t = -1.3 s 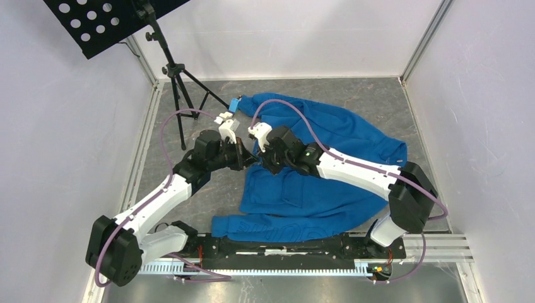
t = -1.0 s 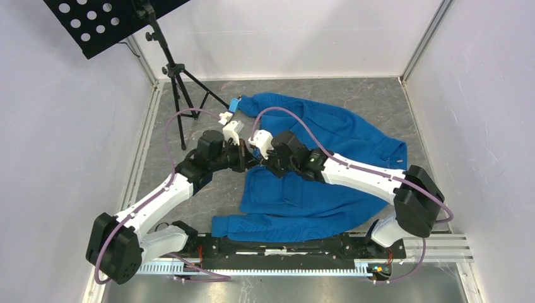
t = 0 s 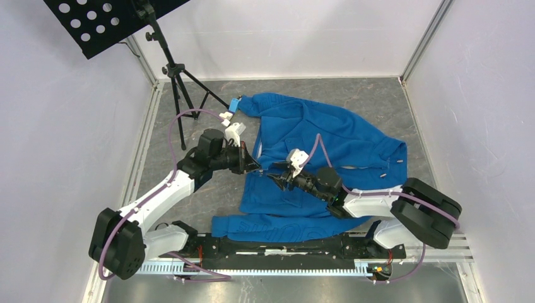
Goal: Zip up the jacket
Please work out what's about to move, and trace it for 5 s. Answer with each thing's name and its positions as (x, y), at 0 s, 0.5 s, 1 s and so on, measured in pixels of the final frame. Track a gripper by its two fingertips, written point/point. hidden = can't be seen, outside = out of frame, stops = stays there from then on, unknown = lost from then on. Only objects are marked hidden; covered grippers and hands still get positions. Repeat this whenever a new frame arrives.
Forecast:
robot's left gripper: (260, 166)/(260, 166) (258, 164)/(258, 164) (257, 164)/(257, 164) (257, 164)/(257, 164) (257, 164)/(257, 164) (256, 165)/(257, 165) (256, 164)/(256, 164) (251, 161)/(251, 161) (248, 160)/(248, 160) (243, 161)/(243, 161) (241, 162)/(241, 162)
robot's right gripper: (266, 173)/(272, 164) (262, 177)/(269, 165) (266, 182)/(273, 171) (258, 179)/(262, 171) (254, 174)/(257, 170) (257, 173)/(257, 173) (258, 172)/(258, 172) (263, 169)/(263, 169) (311, 165)/(311, 165) (360, 167)/(360, 167) (402, 167)/(402, 167)

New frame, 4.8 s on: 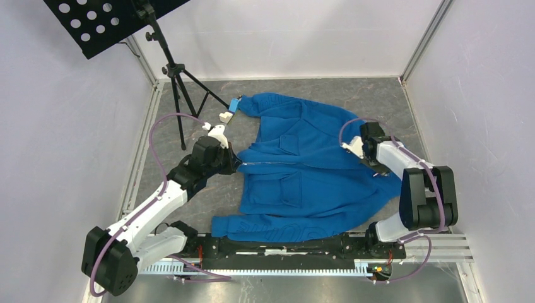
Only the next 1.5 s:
robot's left gripper: (240, 161)/(240, 161) (239, 163)/(243, 163) (215, 136)/(237, 138) (180, 107)/(202, 131)
robot's right gripper: (389, 170)/(389, 170) (390, 165)/(409, 151) (348, 123)/(374, 117) (407, 102)/(446, 100)

